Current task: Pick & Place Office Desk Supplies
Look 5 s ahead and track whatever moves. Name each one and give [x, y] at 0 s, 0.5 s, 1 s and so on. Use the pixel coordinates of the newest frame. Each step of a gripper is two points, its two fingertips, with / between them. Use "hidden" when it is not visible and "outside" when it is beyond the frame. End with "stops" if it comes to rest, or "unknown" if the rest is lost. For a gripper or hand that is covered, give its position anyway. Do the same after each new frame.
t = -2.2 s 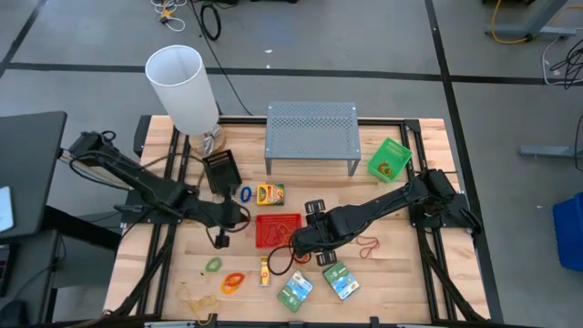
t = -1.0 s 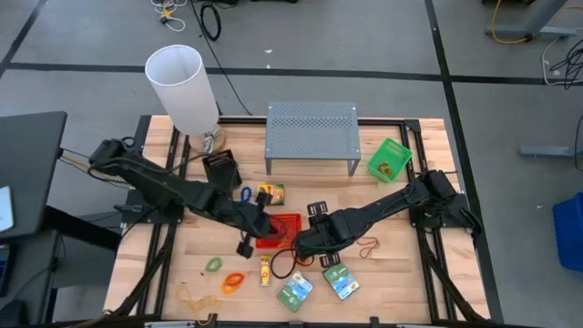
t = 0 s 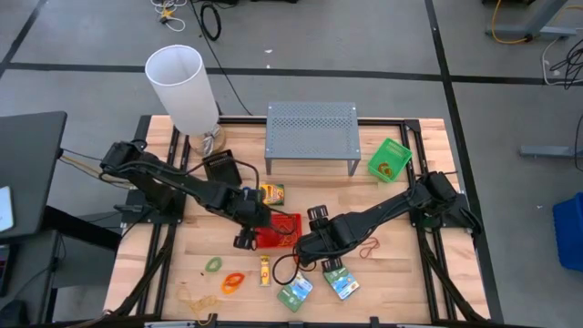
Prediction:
red rubber band: [206, 212] hidden hidden hidden hidden hidden hidden hidden hidden [262, 234] [268, 234]
robot's left gripper: [263, 217]/[260, 233] [238, 205]/[241, 220] [219, 203]/[224, 217] [218, 204]/[223, 216] [227, 219]/[227, 219] [220, 211]/[221, 215] [211, 207]/[215, 216] [219, 216]/[219, 216] [240, 231]/[240, 231] [255, 230]/[255, 230] [267, 234]/[266, 236]

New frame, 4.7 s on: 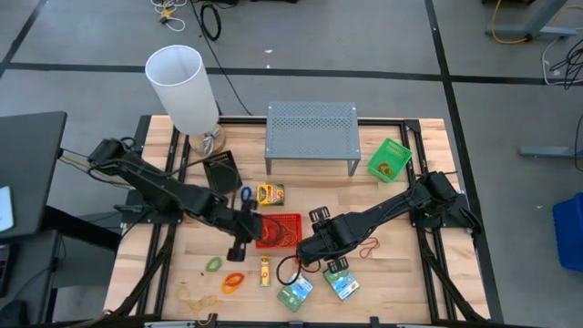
red rubber band: [262, 234] [272, 234] [277, 233] stops
red rubber band: [368, 246] [368, 246] [368, 246] [368, 246] [368, 246] [368, 246] [367, 246] [366, 246] [338, 237] [310, 227] [291, 225]
robot's left gripper: [263, 239]/[263, 240] [270, 228]/[268, 235] [278, 227]/[273, 243] [282, 230]/[273, 247] [274, 224]/[266, 240] [270, 219]/[264, 235] stops
robot's right gripper: [324, 247]/[320, 233] [324, 248]/[320, 234] [328, 252]/[324, 239] [326, 265]/[322, 252] [326, 250]/[323, 237] [361, 244]/[362, 232] [370, 244]/[371, 233] [366, 234]/[366, 234] [335, 230]/[335, 229] [313, 218]/[313, 218] [292, 220]/[292, 220]

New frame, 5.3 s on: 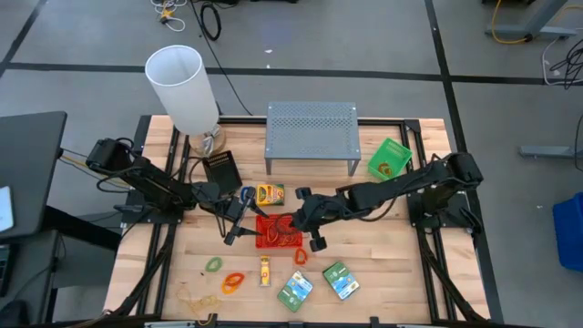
robot's left gripper: [270, 220]/[264, 235] [271, 220]/[264, 235] [270, 220]/[264, 235] [270, 220]/[264, 236] [261, 243]/[253, 258] [236, 261]/[232, 277] [218, 286]/[219, 303] [215, 307]/[217, 324] [213, 307]/[216, 318] [220, 306]/[220, 306] [238, 305]/[238, 305]
robot's right gripper: [290, 226]/[290, 226] [284, 230]/[284, 230] [286, 231]/[286, 230] [292, 237]/[288, 224] [308, 247]/[303, 234] [320, 250]/[316, 237] [332, 259]/[327, 245] [343, 265]/[338, 252] [342, 269]/[337, 255] [338, 271]/[334, 257] [333, 275]/[328, 261]

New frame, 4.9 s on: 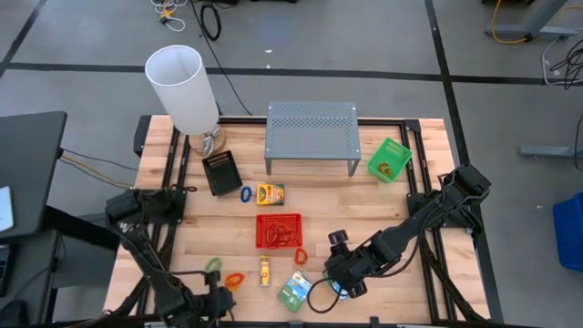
yellow rubber band: hidden [231, 299] [253, 282] [274, 266] [296, 250] [294, 246] [293, 244] [287, 239] [283, 238] [281, 238] [278, 237]
robot's left gripper: [235, 304]/[235, 304] [243, 296]/[243, 296] [251, 272]/[251, 272] [284, 266]/[284, 266] [295, 234]/[295, 234] [287, 221]/[287, 221] [305, 242]/[305, 242] [294, 227]/[294, 227] [281, 231]/[281, 232] [278, 222]/[280, 233] [277, 232]/[276, 249]
robot's right gripper: [334, 274]/[329, 260] [328, 273]/[324, 259] [321, 274]/[317, 260] [317, 269]/[313, 255] [317, 265]/[313, 251] stops

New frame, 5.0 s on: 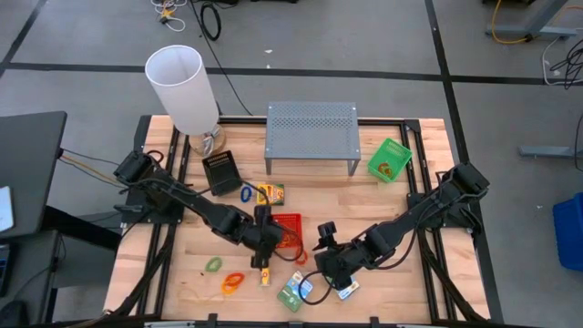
yellow rubber band: [194, 296] [194, 296] hidden hidden hidden hidden [231, 307] [252, 315] [273, 300] [282, 270] [282, 256]
robot's left gripper: [277, 232]/[276, 249] [260, 261]/[255, 278] [225, 293]/[222, 312] [218, 302]/[218, 321] [214, 294]/[216, 311] [215, 288]/[215, 289] [232, 295]/[232, 296] [258, 318]/[258, 318] [286, 315]/[286, 315] [289, 263]/[289, 263] [289, 238]/[288, 238]

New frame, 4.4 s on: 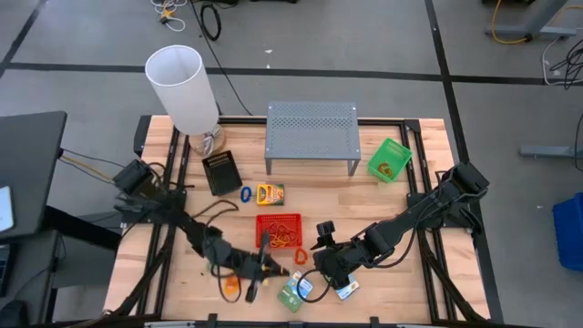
yellow rubber band: [282, 273] [282, 259] [282, 245] [282, 236] [281, 236] stops
robot's left gripper: [290, 273]/[290, 273] [289, 240]/[289, 240] [284, 232]/[284, 232] [283, 234]/[282, 236] [283, 234]/[281, 246] [277, 226]/[275, 242] [274, 222]/[272, 238] [273, 219]/[272, 235] [272, 211]/[273, 226] [291, 227]/[289, 243] [272, 224]/[268, 241]
robot's right gripper: [315, 264]/[311, 249] [315, 264]/[311, 249] [315, 264]/[311, 249] [315, 264]/[311, 249] [315, 264]/[311, 249] [315, 264]/[311, 249] [318, 263]/[314, 249] [318, 262]/[314, 248] [318, 261]/[314, 247] [319, 274]/[313, 262] [316, 272]/[310, 262]

